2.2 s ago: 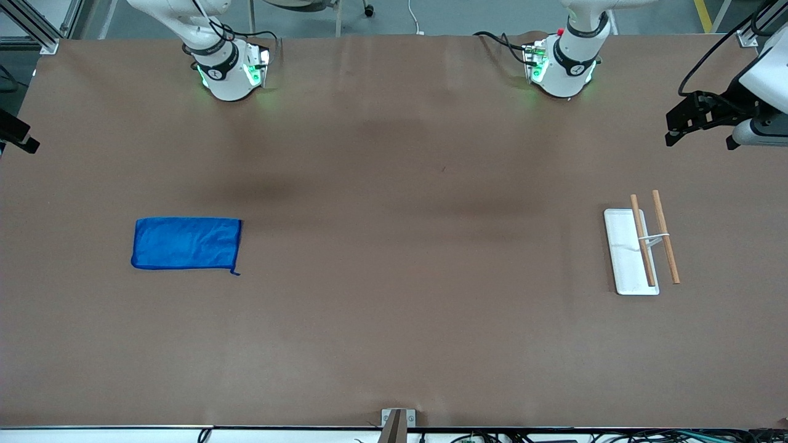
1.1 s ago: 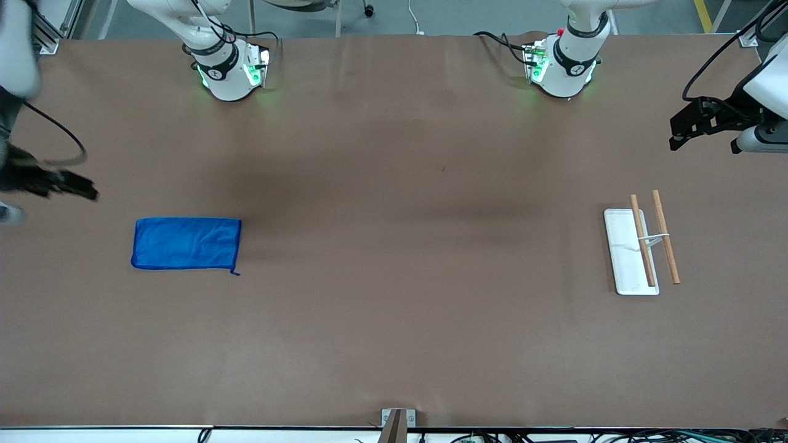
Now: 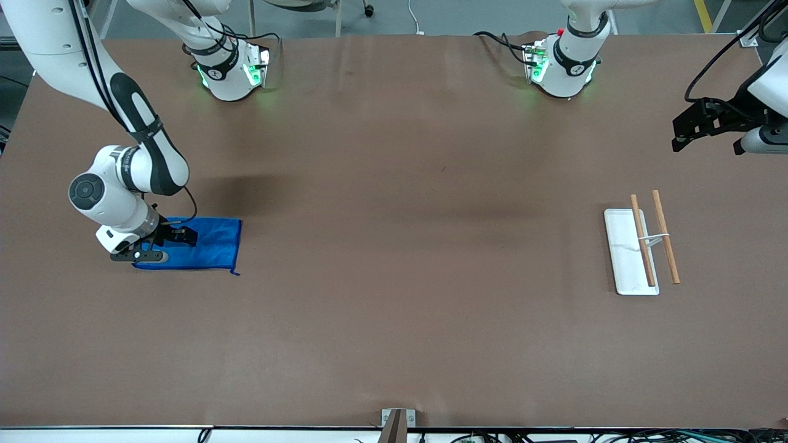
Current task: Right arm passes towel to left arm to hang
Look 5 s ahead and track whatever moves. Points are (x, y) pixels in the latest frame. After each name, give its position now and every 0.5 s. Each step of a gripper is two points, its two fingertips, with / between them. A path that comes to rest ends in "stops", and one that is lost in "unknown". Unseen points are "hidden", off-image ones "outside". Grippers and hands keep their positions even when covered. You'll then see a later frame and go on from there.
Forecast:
blue towel: (186, 244) (186, 244) (187, 244) (187, 244) (242, 234) (326, 217) (395, 196) (428, 176) (439, 181) (443, 183) (447, 184)
robot's left gripper: (676, 148)/(732, 150) (675, 148)/(731, 151) (674, 148)/(731, 151) (676, 152)/(732, 155) (662, 165)/(716, 171) (561, 196)/(592, 206) (486, 216)/(500, 224) (463, 215)/(465, 219) (461, 192)/(455, 194) (465, 183)/(460, 184) (462, 185)/(460, 186)
robot's right gripper: (161, 243)/(191, 242) (167, 241)/(193, 241) (177, 242)/(181, 242) (168, 240)/(171, 240) (214, 236)/(216, 236) (317, 219)/(319, 219) (400, 183)/(402, 183) (425, 168)/(426, 168) (439, 177)/(441, 178) stops

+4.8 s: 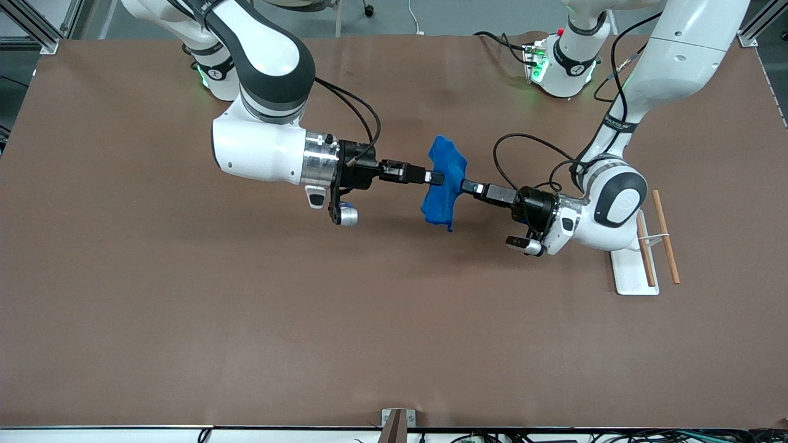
blue towel: (443, 183) (452, 184) (492, 222) (537, 249) (579, 251) (647, 247) (667, 241) (665, 240) (642, 242) stops
robot's left gripper: (462, 184)/(458, 184) (467, 191)/(467, 191) (511, 208)/(511, 208) (559, 230)/(559, 230) (622, 239)/(622, 239) (681, 227)/(681, 226) (723, 217)/(724, 217) (733, 216)/(737, 215) (726, 221)/(751, 217) (721, 220)/(759, 208) (706, 189)/(751, 181)
robot's right gripper: (442, 178)/(443, 179) (442, 178)/(443, 178) (437, 182)/(441, 183) (336, 224)/(362, 222) (188, 249)/(224, 253) (59, 216)/(101, 225) (0, 153)/(49, 162) stops

